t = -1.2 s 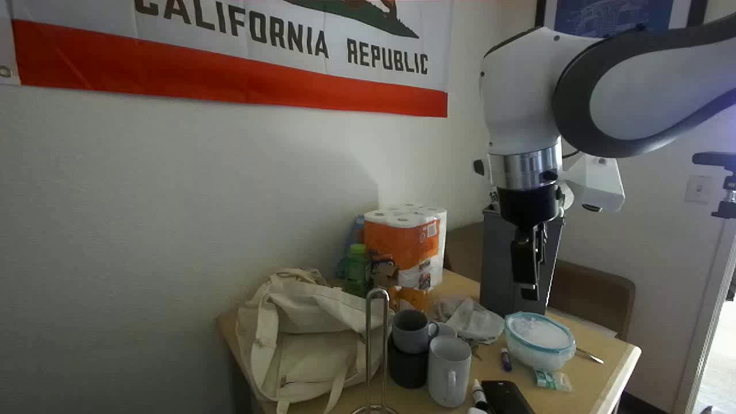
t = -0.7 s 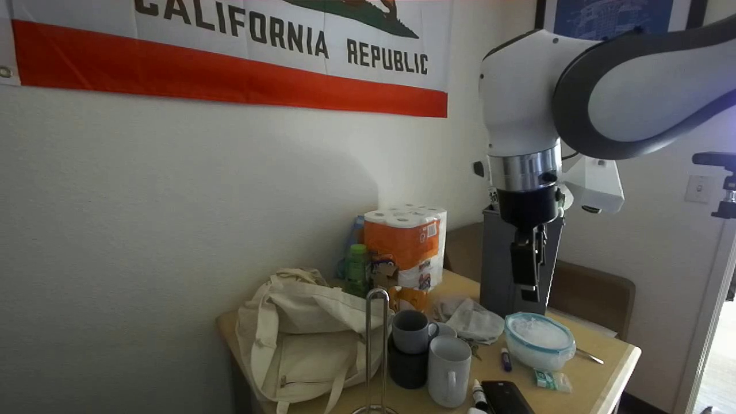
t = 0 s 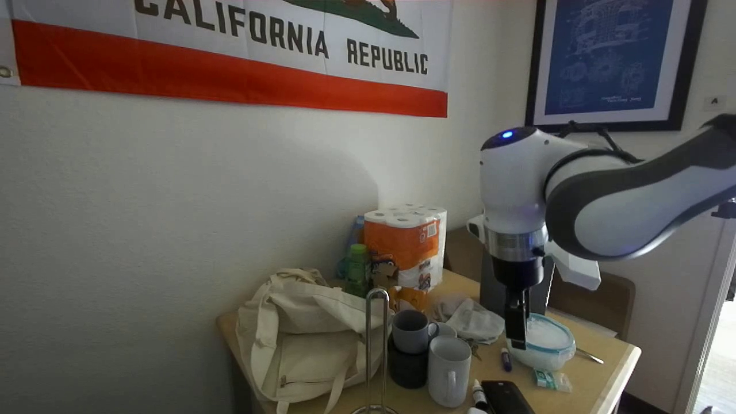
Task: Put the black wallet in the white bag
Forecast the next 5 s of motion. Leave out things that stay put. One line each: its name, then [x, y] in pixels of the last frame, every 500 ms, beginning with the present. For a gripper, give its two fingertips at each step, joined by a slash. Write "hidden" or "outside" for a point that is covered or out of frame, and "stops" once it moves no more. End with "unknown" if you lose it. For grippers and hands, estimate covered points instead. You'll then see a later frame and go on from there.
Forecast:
black wallet: [507, 402] [507, 402] [507, 402] [507, 402] [507, 402] [507, 402] [509, 399] [518, 385] [519, 335] [468, 279] [396, 273]
gripper: [521, 308]/[517, 344] [531, 357]/[537, 401] [537, 387]/outside [522, 398]/outside [504, 387]/outside [506, 399]/outside [508, 398]/outside [515, 374]/[515, 382] [522, 318]/[522, 325] [472, 254]/[472, 260] [393, 257]/[392, 264]

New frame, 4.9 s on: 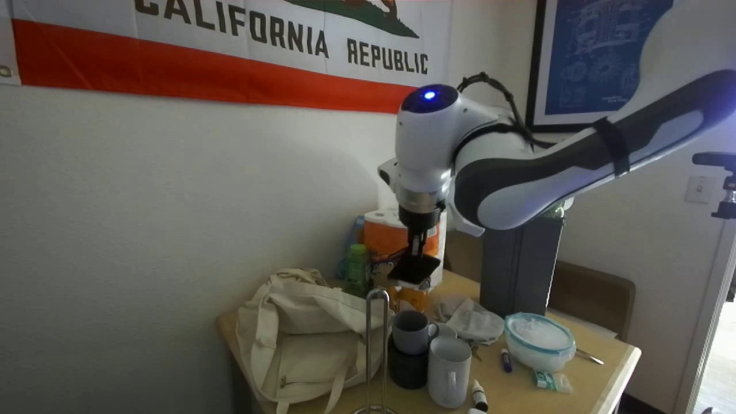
black wallet: [414, 269] [346, 284] [308, 294] [296, 315] [301, 328] [305, 345] [305, 370] [305, 380] stops
gripper: [415, 251]/[414, 258] [344, 269]/[343, 276] [308, 276]/[306, 283] [295, 306]/[294, 314] [305, 316]/[304, 324] [312, 312]/[311, 329] [306, 283]/[303, 321] [327, 237]/[324, 272] [381, 178]/[379, 205] [437, 168]/[436, 180] [459, 180]/[460, 184]

